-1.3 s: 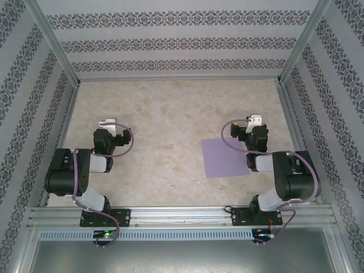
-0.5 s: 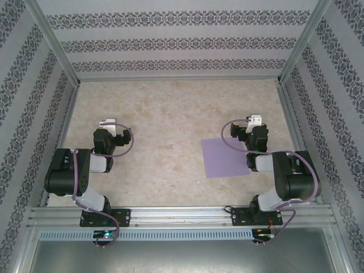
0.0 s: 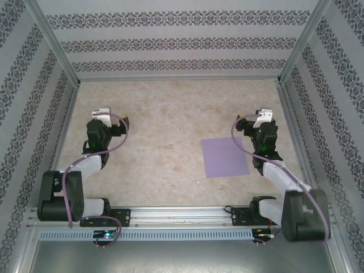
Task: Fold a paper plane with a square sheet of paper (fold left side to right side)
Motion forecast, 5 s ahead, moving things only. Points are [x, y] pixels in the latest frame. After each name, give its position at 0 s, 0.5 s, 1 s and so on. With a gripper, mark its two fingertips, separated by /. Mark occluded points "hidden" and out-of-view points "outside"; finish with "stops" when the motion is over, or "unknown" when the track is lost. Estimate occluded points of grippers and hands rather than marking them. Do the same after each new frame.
purple square paper sheet: [225, 157] [225, 157] [224, 157] [224, 156] [206, 155] [188, 153] stops
robot's left gripper: [104, 118]/[124, 117] [133, 132]/[147, 127] [148, 145]/[162, 139] [147, 145]/[161, 139] [140, 145]/[155, 138] [139, 146]/[153, 140] [157, 153]/[164, 150] [169, 155]/[173, 154] stops
robot's right gripper: [242, 115]/[262, 118] [227, 137]/[243, 141] [205, 159]/[221, 161] [198, 158]/[213, 160] [172, 154]/[186, 156] [166, 152]/[181, 154] [192, 139]/[210, 141] [190, 140]/[209, 139] [189, 141]/[207, 140] [186, 145]/[204, 144] [187, 149]/[199, 147]

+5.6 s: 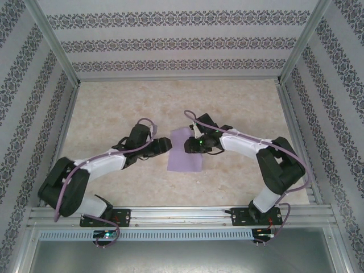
purple square paper sheet: [185, 150] [197, 136] [193, 132] [180, 134] [181, 135] [181, 146] [177, 159] [177, 159] [178, 158] [182, 158] [181, 158]
robot's left gripper: [163, 148]/[171, 145] [146, 139]/[156, 135] [155, 129]/[160, 131] [165, 126]/[166, 129] [168, 129]/[168, 129] [166, 142]/[166, 142] [163, 155]/[163, 155] [162, 156]/[163, 155] [164, 153]/[170, 150] [177, 152]/[183, 149] [180, 153]/[182, 152]
robot's right gripper: [187, 150]/[192, 150] [190, 135]/[194, 135] [188, 132]/[189, 131] [180, 135]/[181, 134] [186, 133]/[188, 132] [196, 135]/[204, 136] [198, 151]/[200, 152] [197, 161]/[197, 161] [196, 160]/[196, 160] [193, 160]/[193, 160] [192, 161]/[192, 161]

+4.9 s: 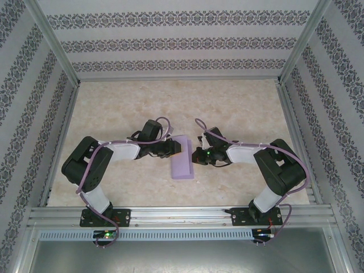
robot's left gripper: [180, 152]/[182, 151] [181, 152]/[181, 152] [181, 153]/[181, 153] [181, 154]/[181, 154] [180, 153]/[182, 152] [171, 152]/[178, 150] [172, 156]/[179, 154] stops
robot's right gripper: [192, 161]/[192, 161] [192, 160]/[192, 160] [192, 153]/[198, 156] [185, 156]/[190, 159] [187, 156]/[187, 156] [189, 156]/[189, 156] [189, 157]/[189, 157] [189, 157]/[191, 158] [200, 150]/[206, 152] [204, 152]/[210, 154] [204, 152]/[210, 154]

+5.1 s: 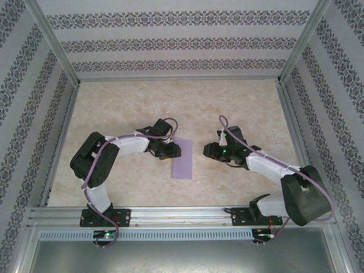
robot's left gripper: [172, 158]/[179, 157] [172, 158]/[179, 157] [172, 158]/[179, 157] [172, 158]/[179, 157] [172, 158]/[179, 157] [172, 157]/[179, 156] [167, 150]/[176, 149] [176, 150]/[180, 150] [176, 157]/[178, 157] [172, 158]/[174, 158] [170, 153]/[171, 153]
robot's right gripper: [204, 152]/[210, 154] [204, 152]/[210, 154] [200, 157]/[206, 158] [198, 157]/[203, 159] [189, 158]/[190, 158] [188, 161]/[188, 161] stops

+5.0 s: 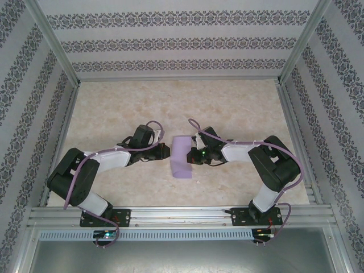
robot's left gripper: [170, 153]/[171, 153] [177, 158]/[177, 158] [176, 160]/[177, 159] [176, 160]/[177, 159] [176, 160]/[177, 159] [175, 161]/[175, 161] [170, 168]/[171, 168] [175, 157]/[176, 157] [175, 166]/[176, 166] [173, 173]/[173, 173] [172, 177]/[173, 177]
robot's right gripper: [188, 161]/[188, 161] [188, 161]/[188, 161] [188, 161]/[188, 161] [185, 156]/[185, 156] [179, 153]/[179, 153] stops

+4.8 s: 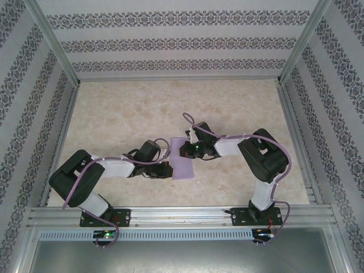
robot's left gripper: [172, 175]/[173, 175] [172, 179]/[172, 179] [175, 172]/[176, 172] [174, 176]/[175, 176] [177, 167]/[177, 167] [178, 165]/[179, 165] [179, 166]/[179, 166] [178, 165]/[178, 165] [179, 165]/[179, 165] [179, 159]/[180, 158] [175, 147]/[175, 147]
robot's right gripper: [180, 155]/[180, 155] [180, 155]/[180, 155] [181, 155]/[181, 155] [181, 155]/[181, 155] [181, 155]/[181, 155] [182, 156]/[182, 156] [188, 151]/[188, 151] [194, 162]/[194, 162] [185, 171]/[185, 171] stops

